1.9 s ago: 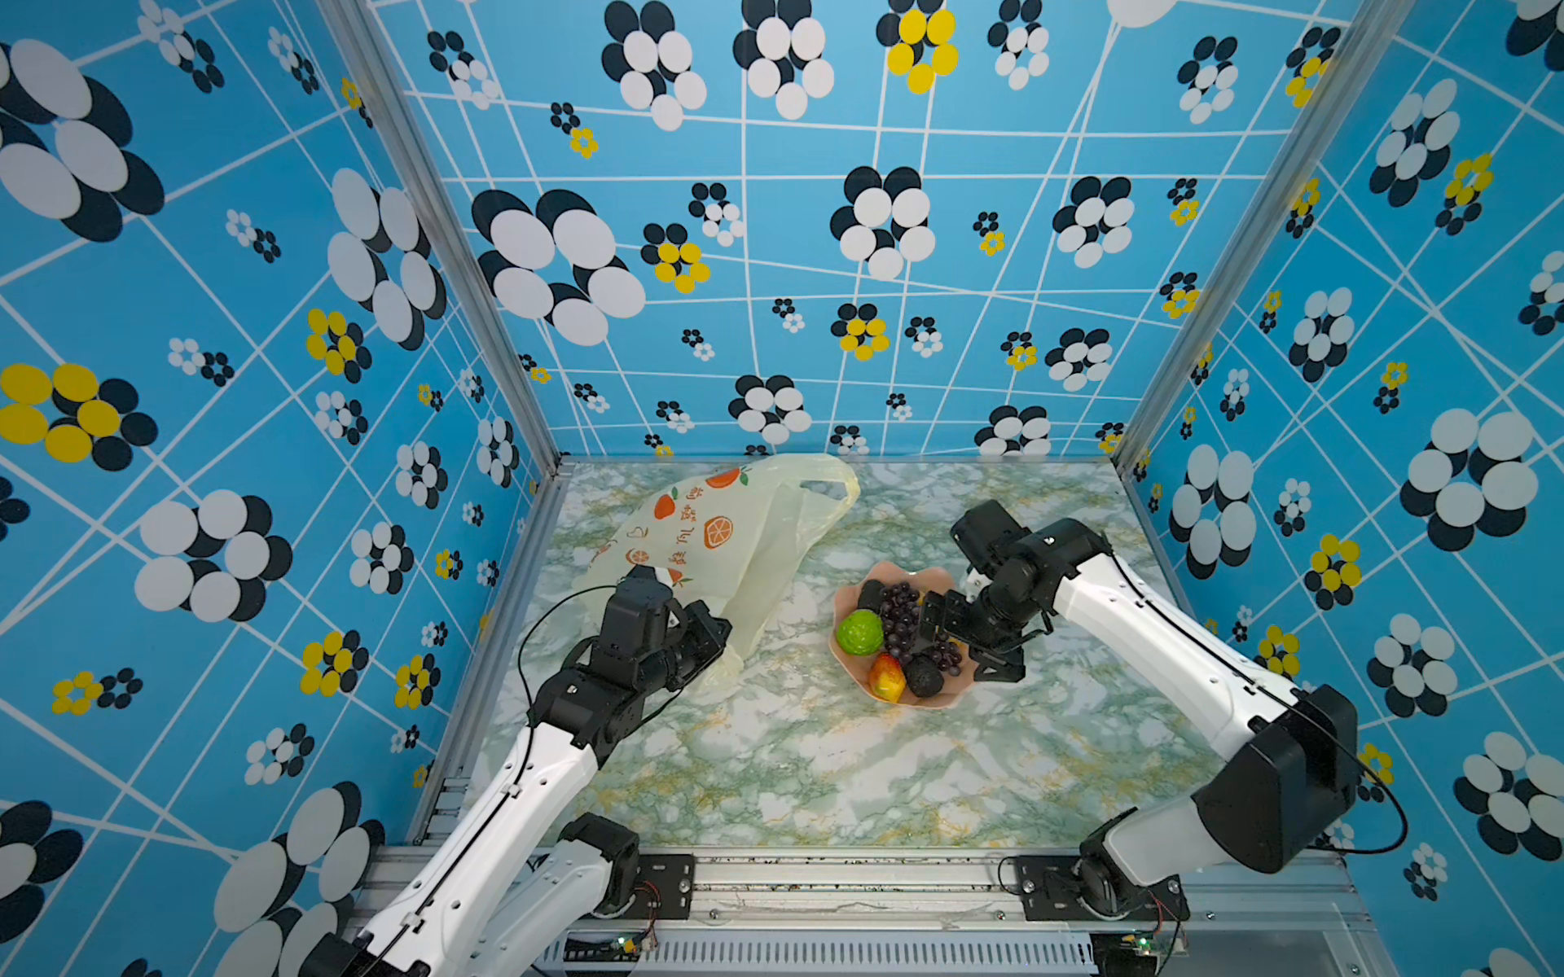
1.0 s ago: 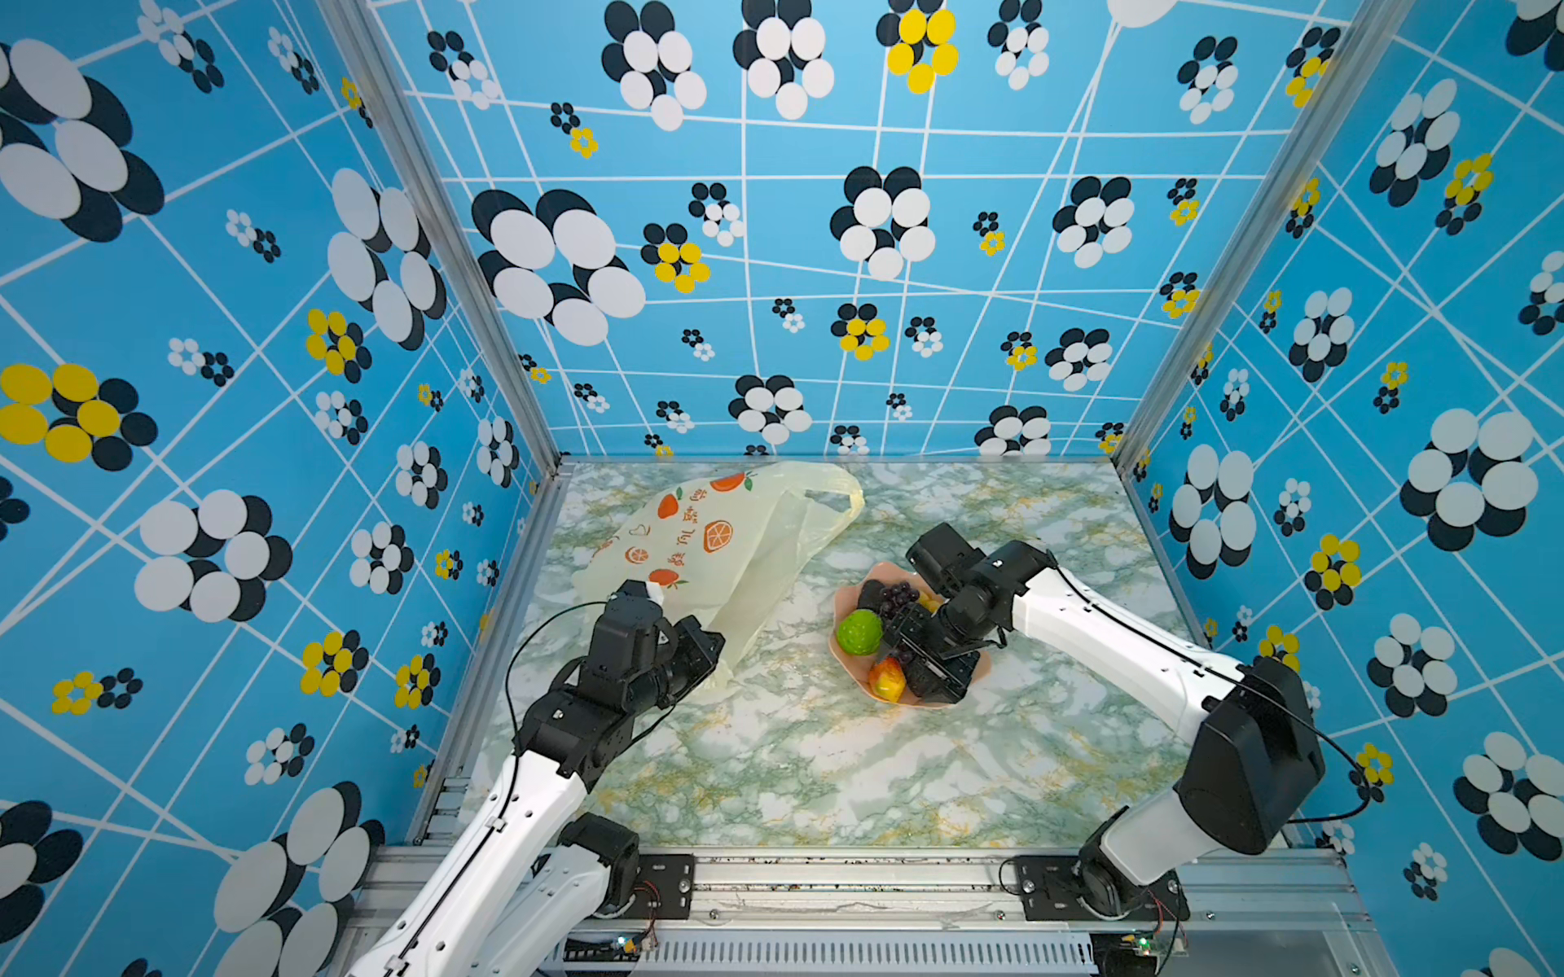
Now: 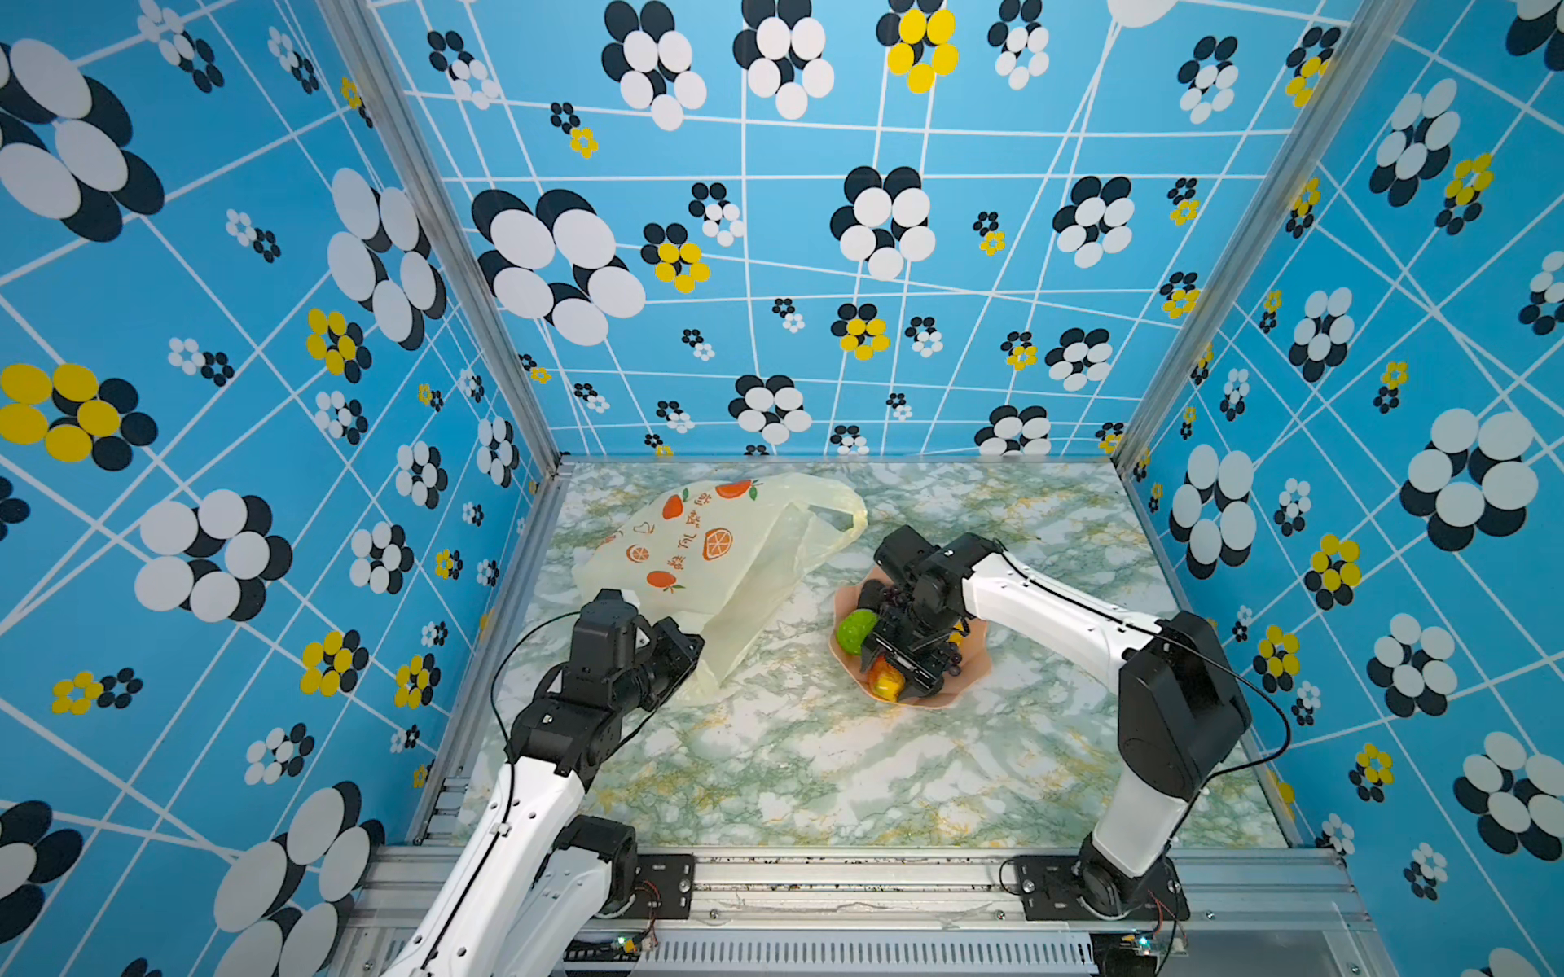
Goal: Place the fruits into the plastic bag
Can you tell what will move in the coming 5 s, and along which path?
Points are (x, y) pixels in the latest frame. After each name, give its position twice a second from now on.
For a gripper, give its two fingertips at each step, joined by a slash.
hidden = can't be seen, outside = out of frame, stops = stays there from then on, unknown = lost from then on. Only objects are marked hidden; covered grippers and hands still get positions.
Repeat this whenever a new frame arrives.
red-yellow mango: (887, 677) (885, 677) (882, 672) (894, 659) (921, 635) (911, 542) (824, 506) (776, 560) (747, 579) (723, 567) (721, 554)
left gripper: (696, 637)/(704, 642) (696, 637)/(704, 642) (696, 637)/(704, 642) (699, 633)/(706, 638) (699, 625)/(706, 630) (696, 606)/(704, 611) (687, 603)/(694, 608) (684, 603)/(692, 608) (694, 604)/(701, 609) (714, 604)/(721, 609) (726, 601)/(733, 606)
right gripper: (870, 655)/(911, 694) (870, 664)/(904, 691) (870, 667)/(899, 686) (886, 655)/(914, 676) (914, 645)/(946, 652) (914, 572)/(934, 550) (836, 532)/(853, 508) (789, 583)/(799, 554) (749, 594)/(765, 576) (719, 575)/(742, 572) (721, 564)/(740, 562)

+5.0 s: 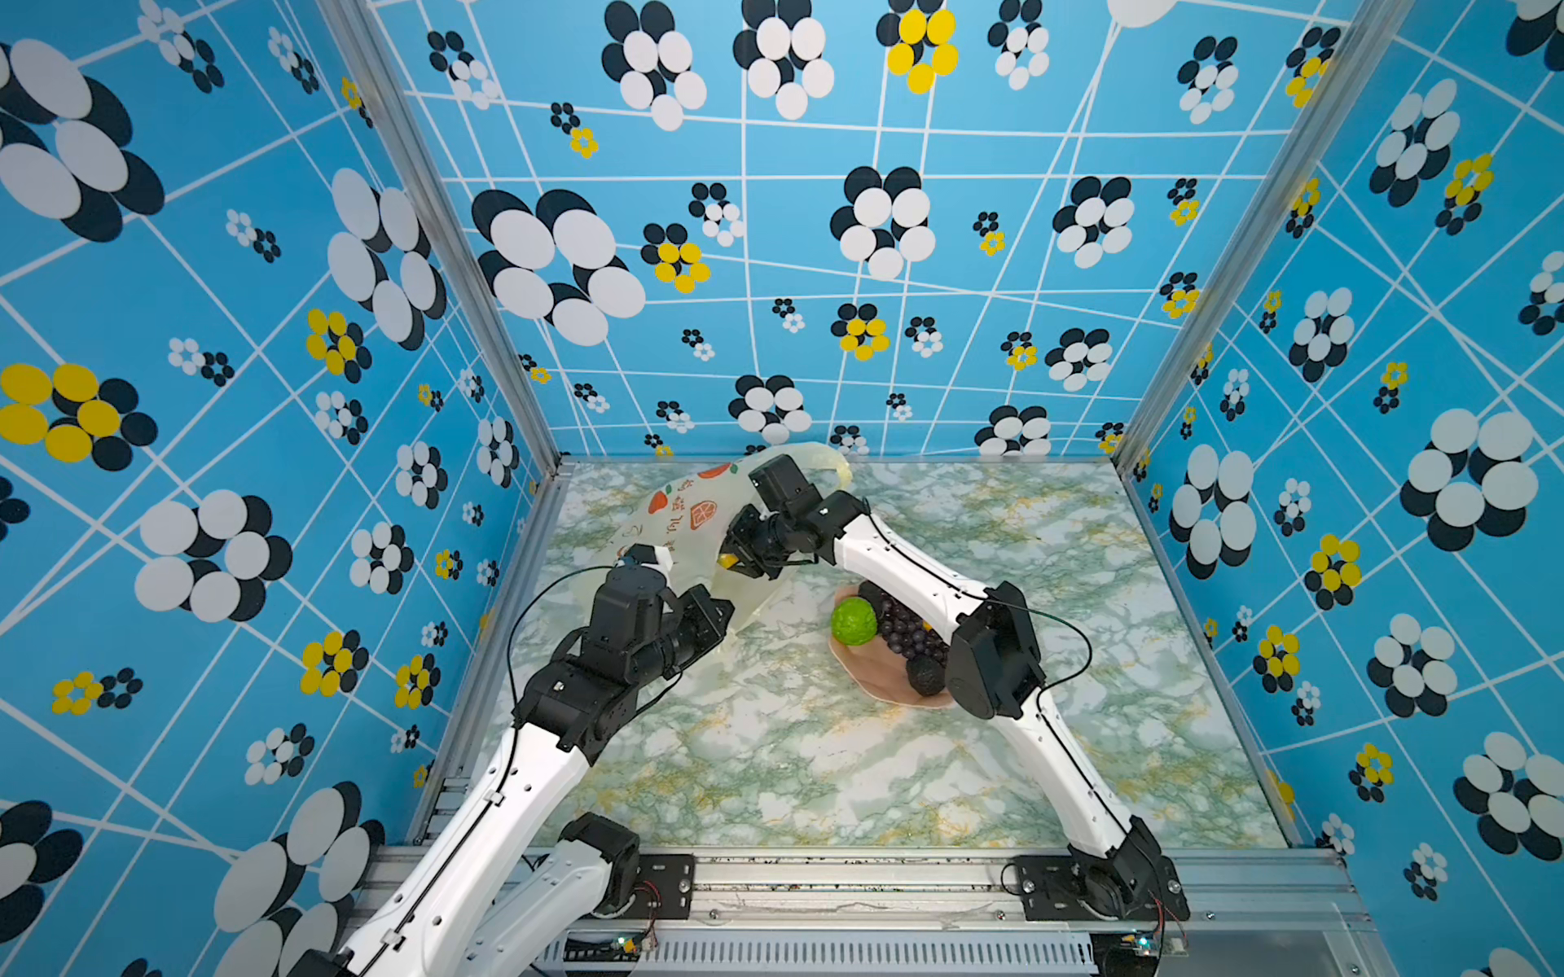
red-yellow mango: (721, 554) (718, 572) (716, 589) (719, 596) (716, 598) (716, 598) (716, 598) (715, 598) (711, 599) (711, 603) hidden
right gripper: (721, 564)/(740, 562) (722, 573)/(742, 576) (723, 581)/(743, 591) (726, 576)/(753, 596) (731, 550)/(760, 586) (733, 547)/(772, 567) (810, 629)/(858, 643) (858, 669)/(907, 671) (856, 648)/(876, 616) (851, 641)/(862, 601) (851, 642)/(859, 600)

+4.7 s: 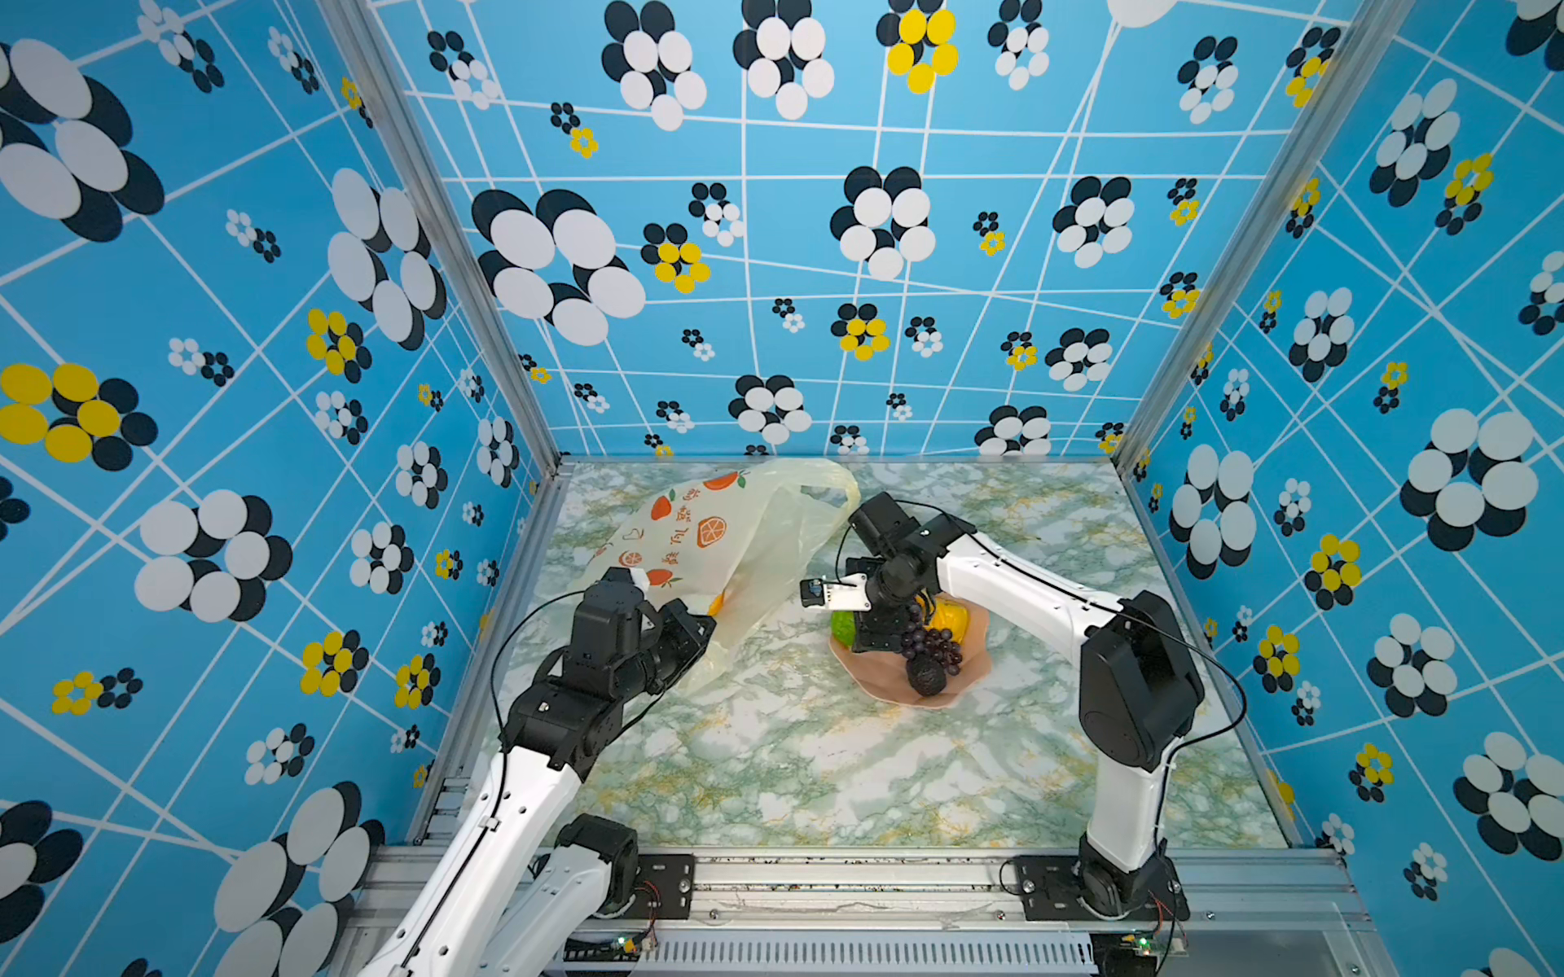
bumpy green fruit: (853, 620) (851, 619) (852, 618) (869, 602) (880, 572) (864, 520) (814, 506) (785, 555) (764, 567) (759, 562) (763, 548)
left gripper: (709, 616)/(716, 620) (710, 617)/(718, 622) (711, 618)/(719, 623) (716, 618)/(724, 623) (724, 619)/(731, 623) (732, 618)/(739, 623) (727, 611)/(734, 616) (724, 611)/(731, 616) (728, 606)/(736, 610) stops
right gripper: (853, 645)/(860, 601) (850, 640)/(857, 599) (852, 637)/(859, 598) (870, 620)/(877, 583) (880, 587)/(892, 554) (858, 522)/(882, 512) (811, 493)/(834, 528) (782, 536)/(805, 573) (761, 547)/(783, 582) (755, 543)/(774, 579) (755, 531)/(770, 567)

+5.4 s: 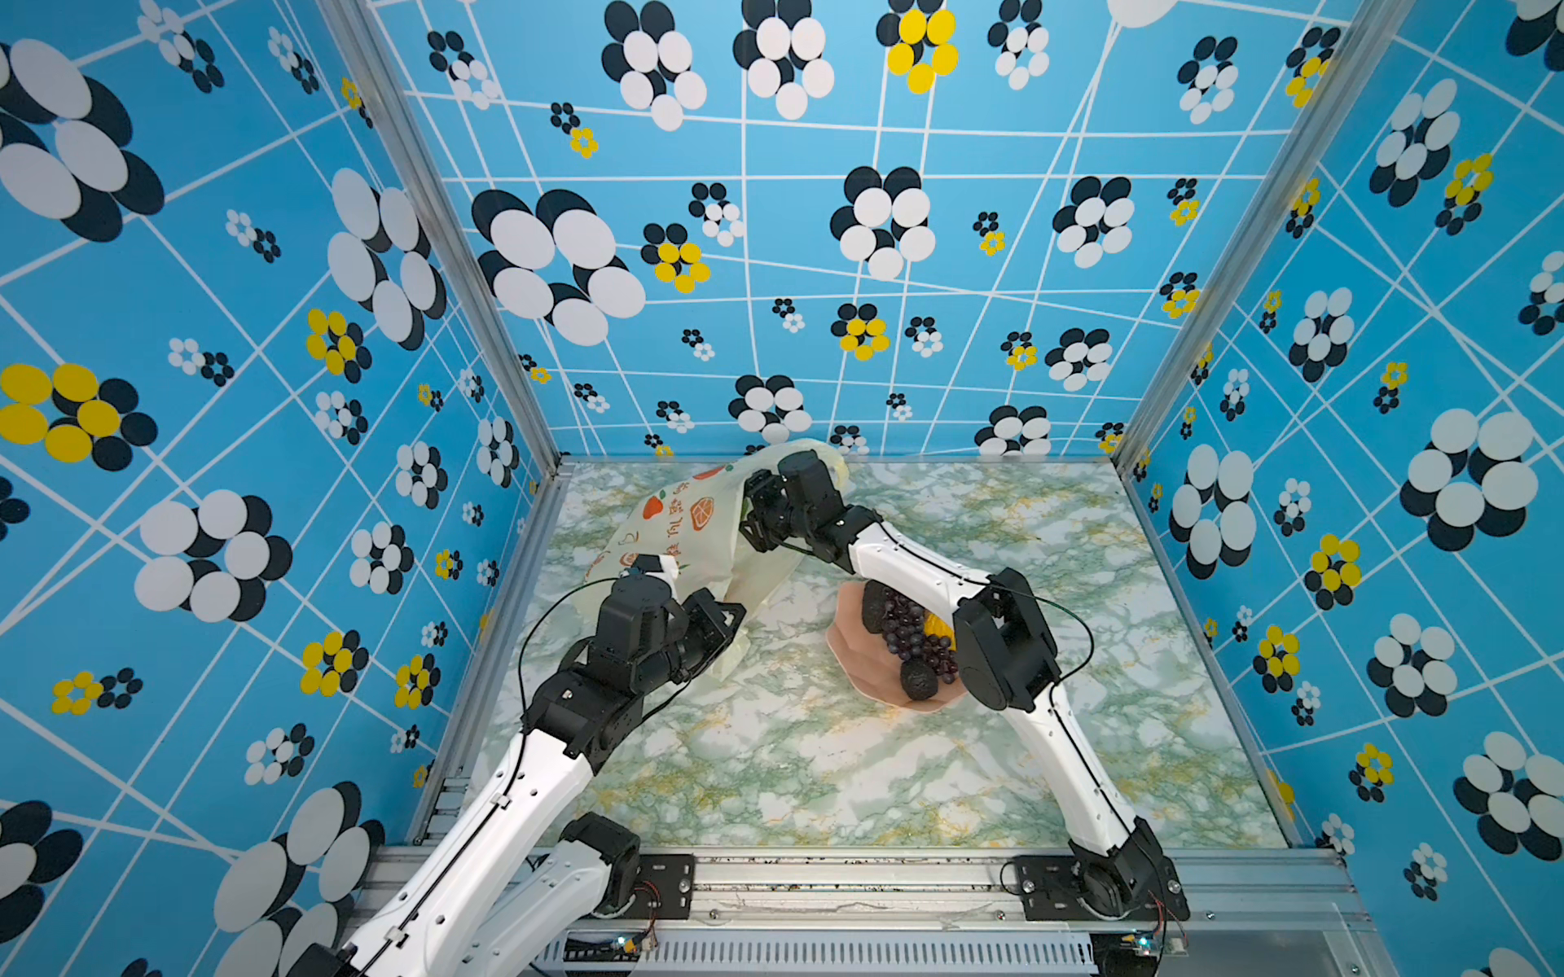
right gripper: (745, 515)/(762, 547) (745, 498)/(767, 532) (745, 481)/(772, 517) (798, 499)/(820, 539) (859, 522)/(876, 567) (872, 558)/(908, 590) (865, 576)/(903, 605) (871, 575)/(904, 604) (875, 580)/(901, 602) (890, 582)/(907, 597) (911, 584)/(928, 594)

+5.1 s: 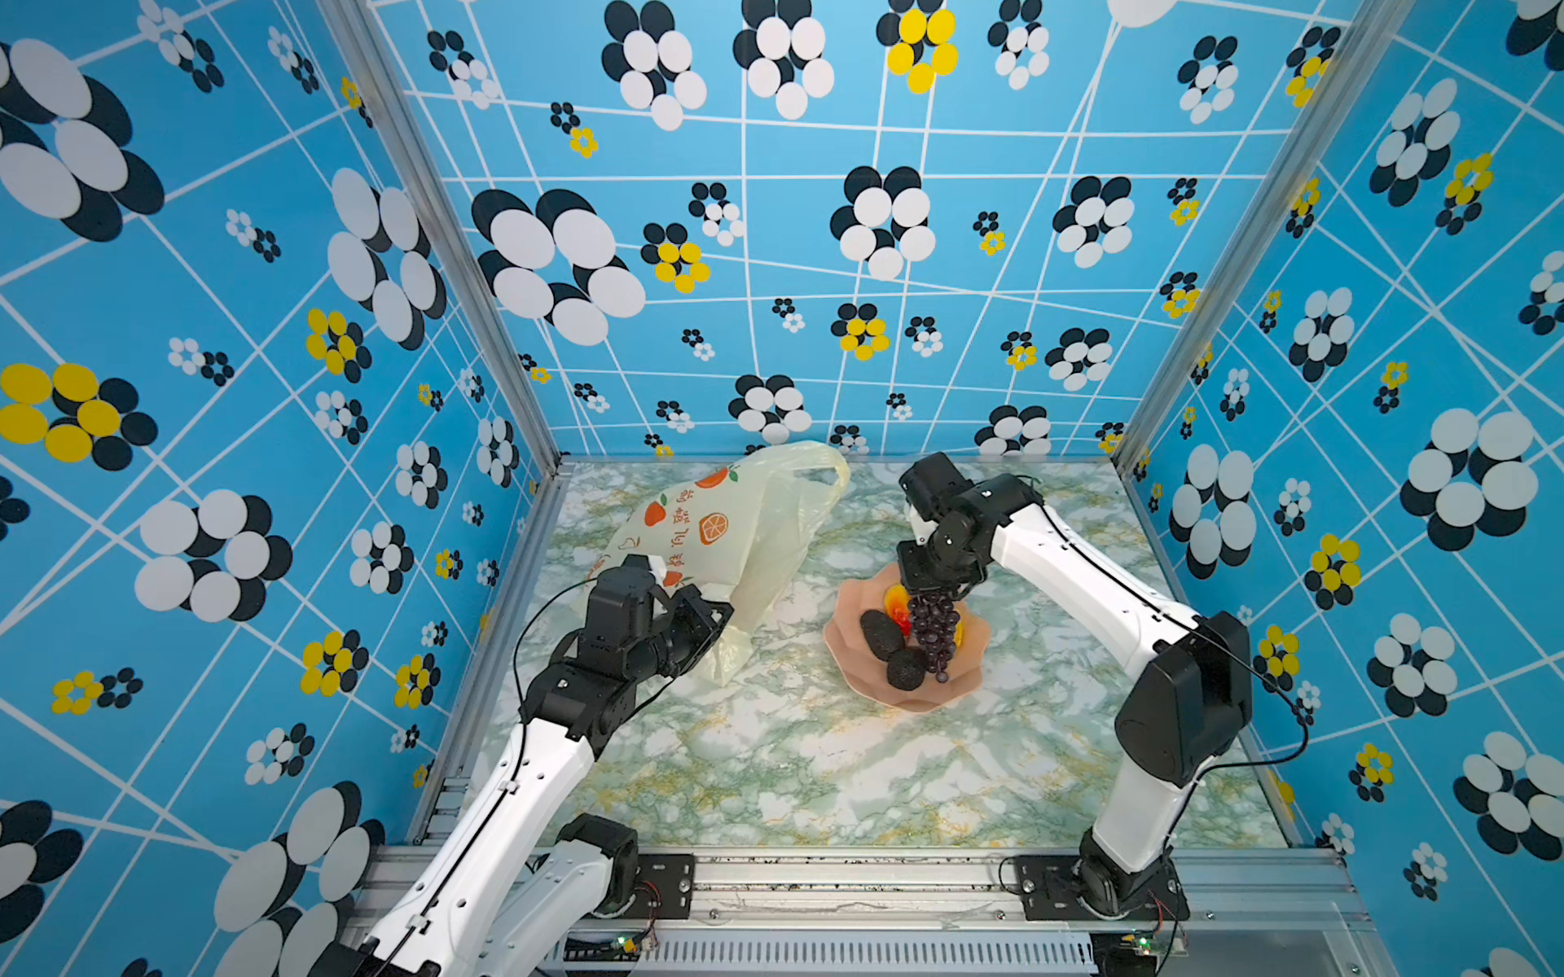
purple grape bunch: (931, 620) (936, 591) (925, 551) (895, 497) (838, 469) (797, 476) (786, 511) (771, 541) (751, 556) (751, 575) (747, 572)
left gripper: (726, 603)/(733, 608) (728, 586)/(736, 591) (737, 585)/(745, 590) (740, 584)/(748, 589) (740, 584)/(748, 589) (740, 581)/(747, 586) (739, 573)/(746, 579) (736, 566)/(743, 573) stops
right gripper: (914, 584)/(931, 594) (919, 554)/(931, 567) (916, 509)/(926, 523) (890, 456)/(900, 470) (833, 432)/(843, 446) (794, 440)/(804, 454) (787, 476)/(797, 489) (775, 508)/(784, 520) (743, 528)/(753, 540) (728, 551)/(739, 561) (717, 548)/(729, 560)

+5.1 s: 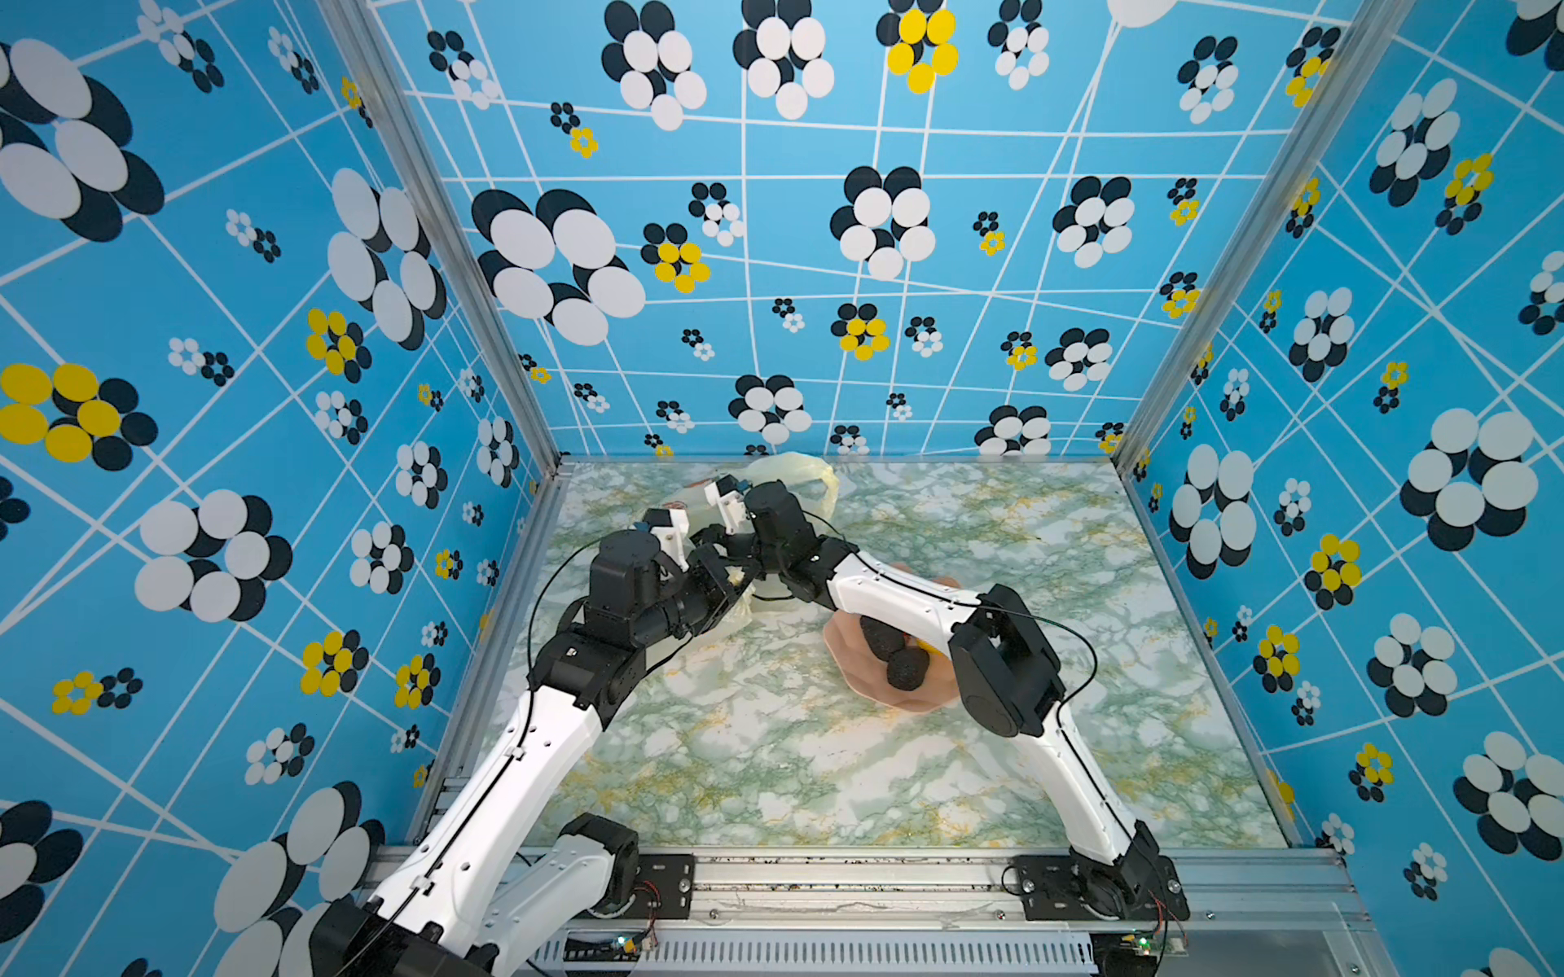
purple grape bunch: (745, 572) (759, 574) (768, 574) (768, 576) hidden hidden (767, 540) (736, 563) (777, 554) hidden hidden
left gripper: (738, 562)/(745, 569) (713, 569)/(720, 576) (711, 569)/(718, 576) (703, 569)/(710, 576) stops
right gripper: (713, 547)/(726, 559) (698, 538)/(726, 581) (712, 529)/(747, 546) (705, 568)/(740, 595) (707, 579)/(738, 606) (707, 568)/(738, 602) (721, 537)/(749, 565) (711, 562)/(738, 570) (728, 529)/(765, 540) (719, 534)/(755, 553) (705, 547)/(739, 574)

